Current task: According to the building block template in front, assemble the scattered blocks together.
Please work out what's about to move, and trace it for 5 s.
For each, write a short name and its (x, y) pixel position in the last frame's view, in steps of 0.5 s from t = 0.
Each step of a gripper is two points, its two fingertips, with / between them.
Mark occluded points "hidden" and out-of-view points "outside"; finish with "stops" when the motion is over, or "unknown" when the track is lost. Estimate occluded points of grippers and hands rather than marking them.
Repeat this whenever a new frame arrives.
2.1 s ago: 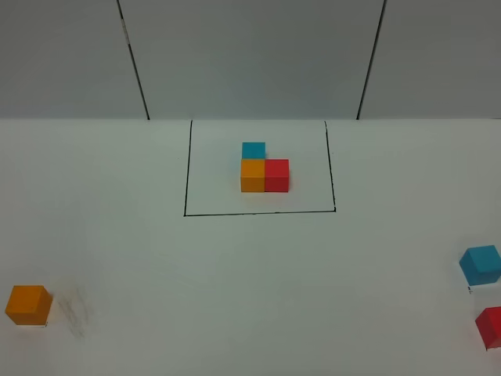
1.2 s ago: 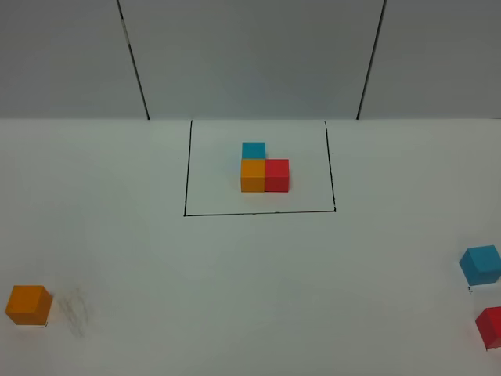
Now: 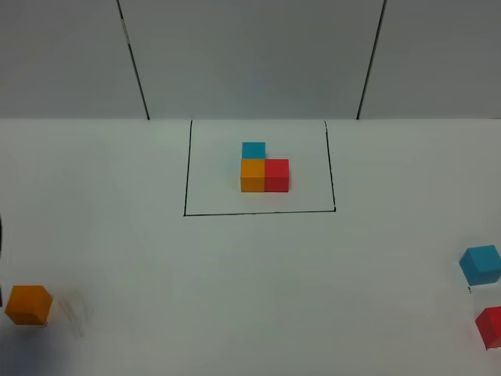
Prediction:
orange cube: (29, 305) (29, 305) (29, 305) (29, 305) (29, 305) (83, 272) (138, 240) hidden (261, 292) hidden (254, 303)
left gripper: outside (13, 299)/(0, 302) (29, 303)/(1, 305) (39, 307)/(2, 309) (45, 309)/(5, 311) (96, 280)/(67, 272) (191, 258)/(177, 240) (268, 283)/(267, 259) (260, 308)/(258, 284) (253, 317)/(252, 291) (252, 317)/(255, 291)

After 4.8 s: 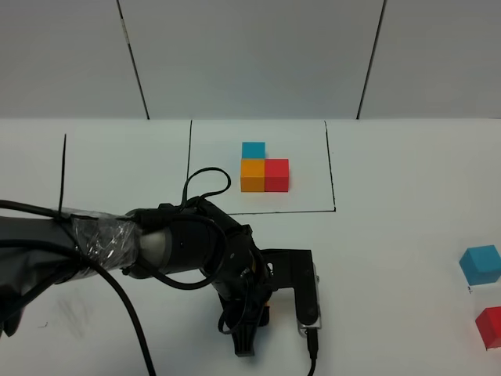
left gripper: (252, 317)/(255, 291) (252, 317)/(255, 291) (252, 331)/(257, 280) (250, 287)/(253, 236) (200, 172)/(220, 139) outside outside outside outside outside outside

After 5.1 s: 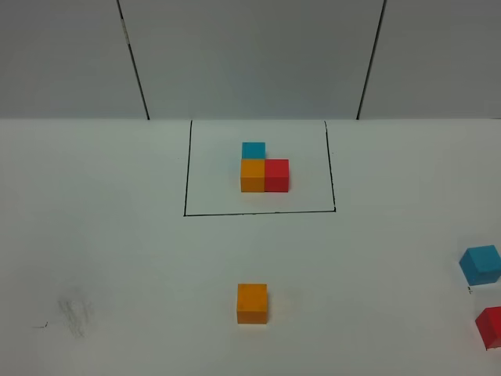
red cube: (496, 327) (496, 327) (496, 327) (496, 327) (496, 327) (496, 327) (497, 328) (499, 336) (474, 305) (415, 293) (357, 282)
right gripper: outside outside outside (486, 321)/(499, 311) (478, 325)/(499, 316) (474, 327)/(499, 319) (469, 336)/(499, 327) (484, 342)/(499, 334) (456, 314)/(488, 299) (406, 306)/(424, 285) (357, 297)/(360, 271)

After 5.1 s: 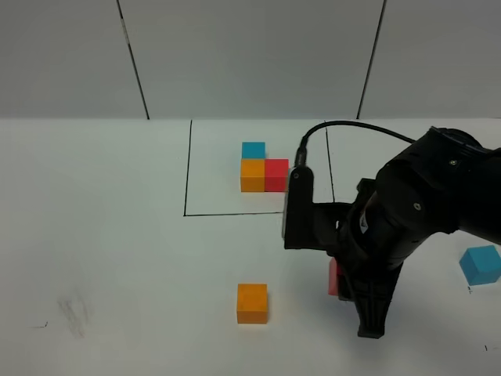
red cube: (348, 280) (314, 283) (296, 292) (293, 298) (290, 300) (286, 303) stops
right gripper: (349, 296)/(350, 269) (315, 298)/(314, 272) (296, 306)/(295, 280) (293, 311)/(293, 285) (290, 313)/(290, 287) (287, 315)/(287, 289) (285, 316)/(285, 290) (284, 316)/(284, 291) (283, 318)/(284, 284) (297, 304)/(311, 257) (401, 249)/(463, 225)

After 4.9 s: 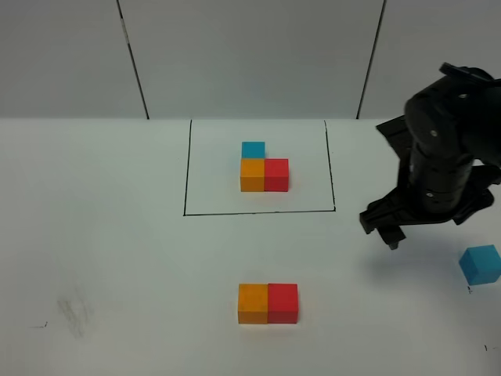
blue cube: (481, 265) (481, 265) (481, 265) (481, 265) (482, 265) (443, 230) (353, 202) (271, 220) (249, 240) (253, 249) (255, 259)
right gripper: (394, 248)/(459, 222) (440, 255)/(488, 238) (464, 265)/(499, 254) (463, 271)/(499, 261) (467, 271)/(499, 262) (427, 235)/(460, 226) (335, 205)/(370, 199) (253, 222)/(289, 220) (232, 244)/(266, 241) (237, 253)/(270, 252) (239, 263)/(272, 260)

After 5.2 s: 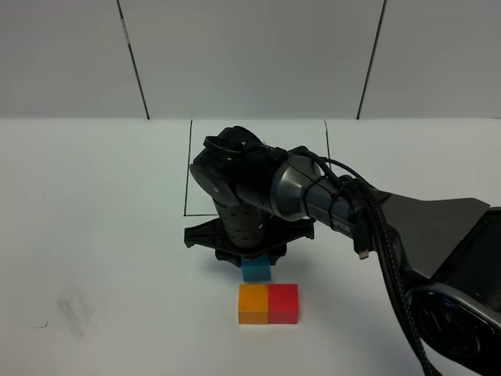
blue cube: (256, 262) (253, 264) (252, 266) (252, 270) (252, 274) (251, 277) (251, 277) (250, 277) (246, 277) stops
right gripper: (240, 266)/(272, 263) (237, 268)/(270, 266) (236, 270)/(269, 268) (235, 274)/(269, 272) (235, 278)/(268, 277) (235, 281)/(268, 281) (234, 282)/(267, 281) (233, 282)/(266, 281) (226, 282)/(271, 277) (222, 251)/(294, 235) (234, 175)/(309, 156)

